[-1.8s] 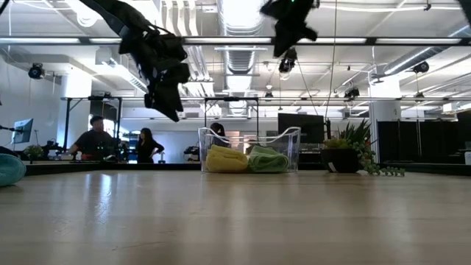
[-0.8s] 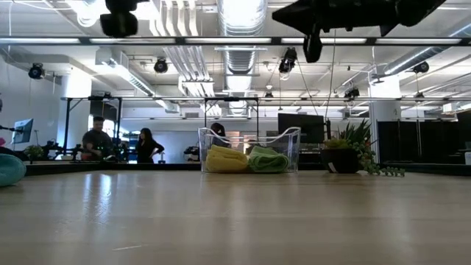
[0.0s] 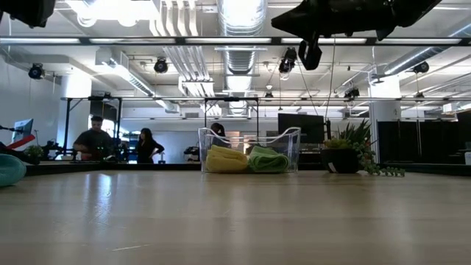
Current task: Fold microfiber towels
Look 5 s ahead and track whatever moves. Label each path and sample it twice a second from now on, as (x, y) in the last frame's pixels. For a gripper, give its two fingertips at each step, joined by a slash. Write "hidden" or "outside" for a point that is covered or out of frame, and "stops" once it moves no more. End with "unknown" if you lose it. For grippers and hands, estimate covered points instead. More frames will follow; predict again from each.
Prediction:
teal microfiber towel: (3, 170) (3, 170) (3, 170) (3, 170) (3, 170) (3, 170) (3, 170) (23, 163) (56, 151) (90, 139) (151, 97)
robot's left gripper: outside (11, 9)/outside outside outside outside outside outside outside outside (31, 91)/(31, 90) outside
robot's right gripper: (271, 24)/(271, 24) (271, 24)/(271, 24) (271, 23)/(271, 23) (262, 20)/(262, 20) (255, 16)/(255, 16) (253, 11)/(253, 11) (253, 10)/(253, 10) (253, 10)/(253, 10) (253, 10)/(253, 10) (252, 15)/(252, 15) (241, 33)/(241, 33)

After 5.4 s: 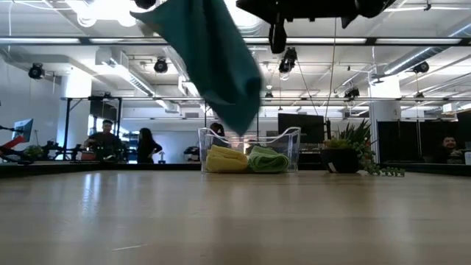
teal microfiber towel: (210, 52) (219, 49) (195, 35) (181, 22) (184, 14) (187, 6) (188, 5) (191, 4) (190, 4) (187, 6) (184, 9)
robot's right gripper: (235, 4)/(235, 4) outside outside outside outside outside (183, 3)/(191, 1) (182, 11)/(190, 9) (181, 7)/(187, 6) (185, 2)/(185, 2) (215, 1)/(215, 1)

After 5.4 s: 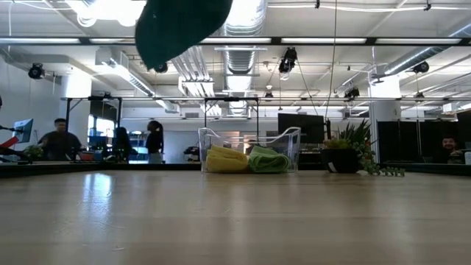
teal microfiber towel: (181, 12) (225, 26) (265, 57) (249, 61) (239, 91) (229, 143) (224, 172) (222, 181) (218, 182) (214, 183) (213, 183)
robot's left gripper: outside outside outside outside outside outside (146, 129)/(146, 129) (165, 148)/(170, 142) (151, 154)/(171, 130) (165, 136)/(155, 146) (162, 151)/(149, 163)
robot's right gripper: outside outside (312, 8)/(312, 8) (335, 4)/(335, 4) outside outside (347, 120)/(347, 121) (305, 135)/(306, 136) (295, 108)/(300, 117) (329, 81)/(331, 95) (345, 73)/(346, 89)

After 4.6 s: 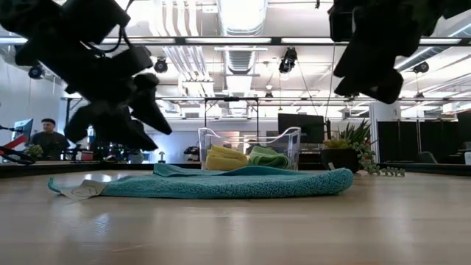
robot's left gripper: (170, 133)/(157, 149) (161, 155)/(149, 166) (161, 168)/(151, 177) (169, 165)/(161, 172) (165, 167)/(155, 174) (163, 174)/(154, 181) (165, 176)/(164, 176) (168, 152)/(168, 152) (167, 149)/(167, 149) (166, 150)/(166, 150) (170, 145)/(170, 145)
robot's right gripper: (336, 78)/(337, 93) (342, 74)/(343, 90) (341, 75)/(342, 90) (342, 76)/(343, 90) (342, 76)/(343, 91) (344, 79)/(344, 93) (344, 78)/(345, 93) (323, 86)/(326, 98) (320, 136)/(326, 144) (304, 171)/(316, 175) (307, 178)/(309, 179)

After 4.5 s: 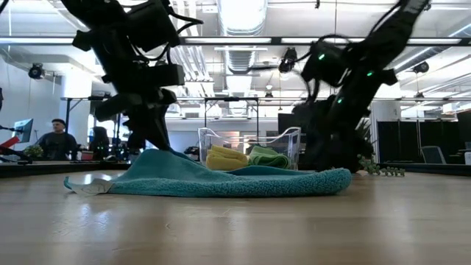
teal microfiber towel: (213, 179) (214, 180) (214, 180) (215, 180) (215, 180) (215, 180) (215, 181) (219, 174) (255, 128) (368, 88) (459, 96)
robot's left gripper: (166, 150)/(166, 150) (170, 145)/(170, 145) (172, 147)/(172, 147) (166, 152)/(166, 152) (165, 161)/(158, 166) (178, 158)/(171, 164) (174, 169)/(170, 172) (173, 149)/(173, 149) (160, 58)/(160, 58) outside outside
robot's right gripper: (304, 171)/(316, 175) (307, 178)/(309, 179) (308, 178)/(308, 178) (307, 176)/(307, 176) (306, 175)/(306, 175) (304, 174)/(304, 174) (303, 174)/(303, 174) (304, 172)/(304, 172) (315, 51)/(315, 51) outside outside

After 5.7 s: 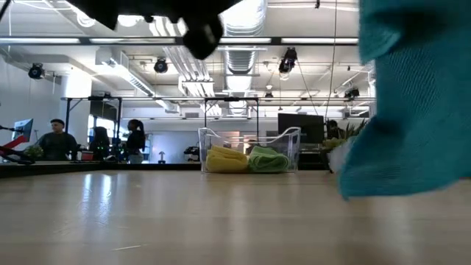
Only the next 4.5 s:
teal microfiber towel: (427, 96) (385, 86) (363, 75) (362, 69) (357, 72) (332, 72) (289, 67) (279, 110) (269, 153) (261, 187)
robot's left gripper: outside outside (318, 19)/outside (308, 45)/(305, 9) (292, 62)/(292, 61) (212, 7)/(212, 7) outside (151, 66)/(151, 66) (176, 150)/(176, 150) (186, 155)/(186, 155)
robot's right gripper: outside outside outside outside outside outside outside (373, 54)/(373, 54) (338, 140)/(338, 140) (326, 160)/(326, 160)

